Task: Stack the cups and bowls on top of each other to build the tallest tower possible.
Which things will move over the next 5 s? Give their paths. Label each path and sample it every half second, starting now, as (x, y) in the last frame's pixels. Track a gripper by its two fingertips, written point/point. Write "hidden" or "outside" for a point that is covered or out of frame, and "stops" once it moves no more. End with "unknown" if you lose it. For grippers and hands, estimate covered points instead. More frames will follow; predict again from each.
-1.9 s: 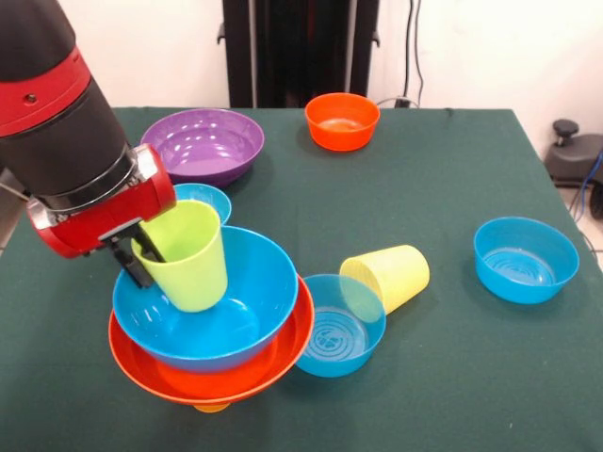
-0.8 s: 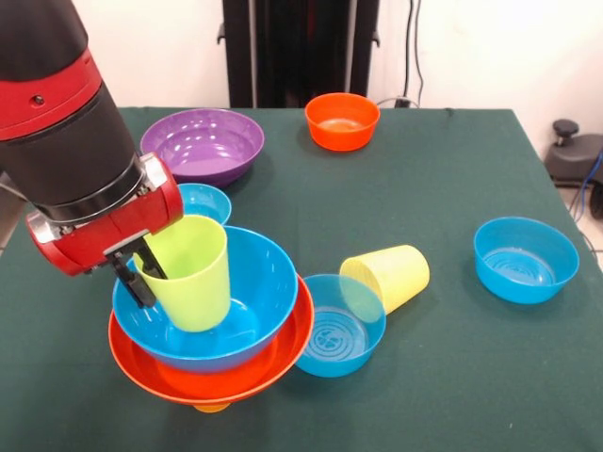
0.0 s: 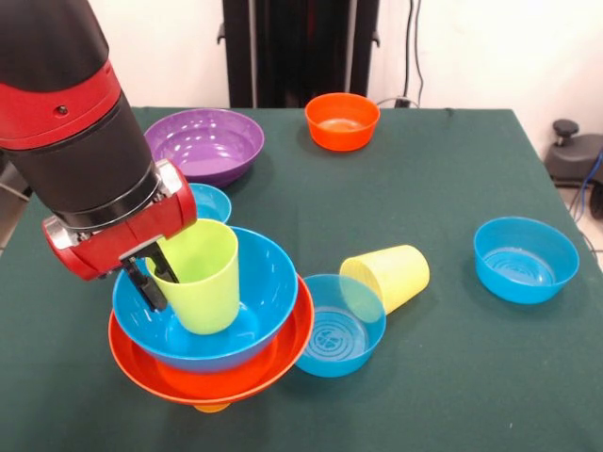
light green cup: (195, 275) (195, 277) (193, 279) (189, 287) (186, 291) (188, 291) (191, 293) (190, 294) (192, 295) (205, 295) (200, 294)
gripper: (178, 302)/(178, 302) (179, 304)/(179, 304) (178, 305)/(178, 305) (171, 315)/(171, 315) (169, 316)/(169, 316) (171, 317)/(171, 317) (181, 316)/(170, 322) (203, 309)/(161, 332) (212, 310)/(171, 334) (232, 312)/(193, 336) (233, 302)/(193, 327)

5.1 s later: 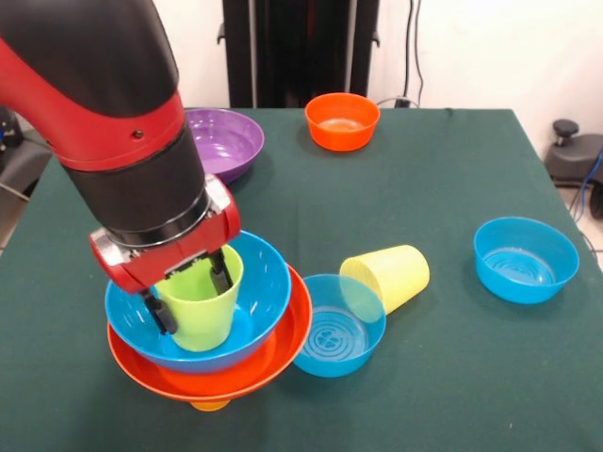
gripper: (230, 301)/(189, 325) (199, 284)/(156, 308) (155, 261)/(106, 283) (125, 178)/(78, 203) (75, 96)/(34, 125) (58, 104)/(23, 130) (100, 139)/(69, 163) (147, 128)/(122, 154) (167, 123)/(144, 148) (179, 143)/(157, 169) (180, 162)/(158, 186)

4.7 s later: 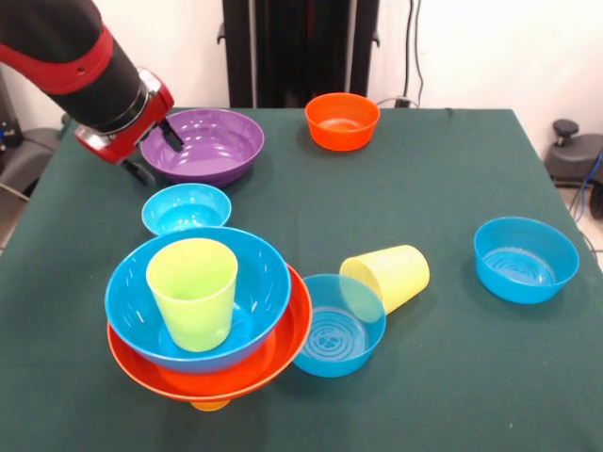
purple bowl: (203, 147) (203, 147) (203, 147) (203, 147) (203, 147) (203, 147) (203, 147) (209, 145) (221, 141) stops
gripper: (182, 155)/(160, 180) (175, 162)/(152, 186) (163, 158)/(141, 180) (155, 155)/(133, 177) (151, 161)/(129, 182) (144, 176)/(121, 195) (142, 179)/(119, 198) (157, 171)/(137, 190) (169, 165)/(149, 184) (167, 159)/(146, 178) (162, 150)/(140, 169)

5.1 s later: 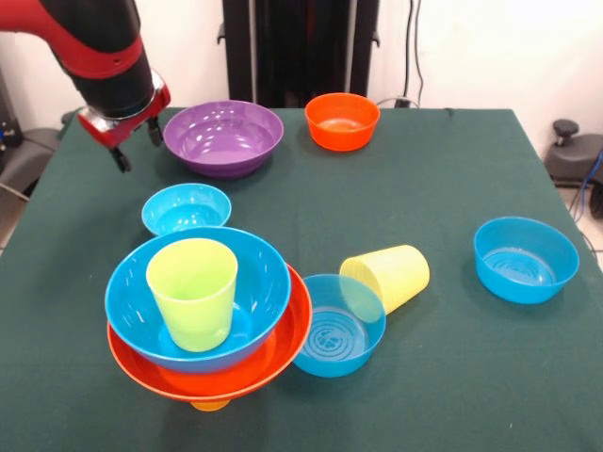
gripper: (162, 150)/(140, 169) (165, 148)/(143, 168) (189, 147)/(169, 167) (199, 144)/(179, 164) (213, 147)/(195, 168) (224, 156)/(207, 177) (227, 159)/(209, 180) (227, 159)/(209, 179) (225, 158)/(208, 178) stops

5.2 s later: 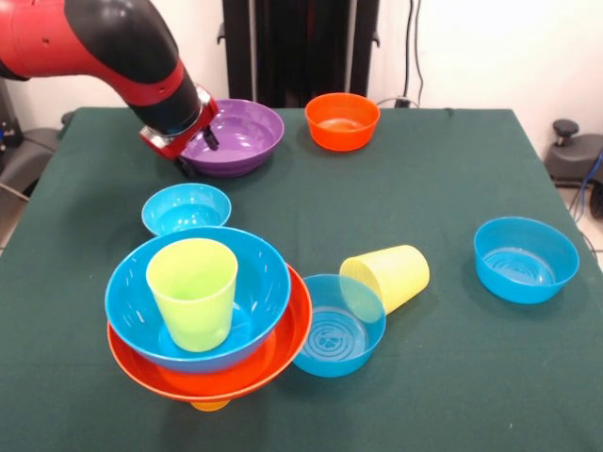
gripper: (217, 153)/(199, 172) (214, 152)/(195, 172) (216, 153)/(198, 173) (218, 158)/(200, 178) (216, 158)/(198, 177) (216, 158)/(197, 177) (214, 158)/(196, 177) (213, 158)/(195, 177) (212, 157)/(194, 176) (210, 158)/(191, 177) (202, 172)/(202, 173)

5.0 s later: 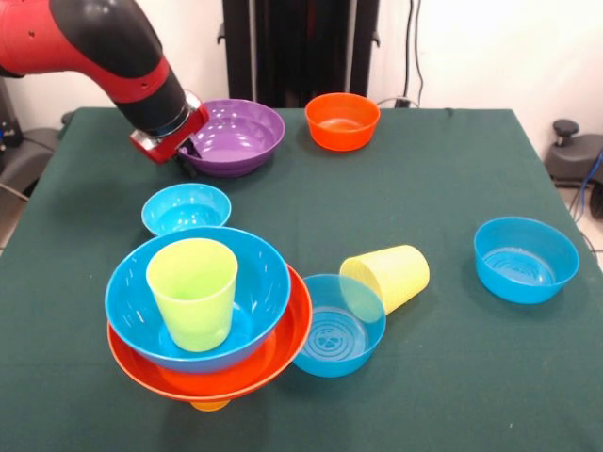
purple bowl: (225, 137) (232, 137) (252, 129) (251, 94) (243, 76) (235, 87) (220, 100) (198, 103) (190, 141) (203, 179) (210, 190)
gripper: (203, 171)/(200, 174) (209, 172)/(209, 172) (224, 163)/(224, 163) (221, 132)/(221, 132) (209, 109)/(209, 109) (199, 118)/(199, 118) (178, 135)/(178, 135) (157, 141)/(157, 141) (144, 176)/(144, 176) (159, 225)/(159, 225) (171, 240)/(171, 240)

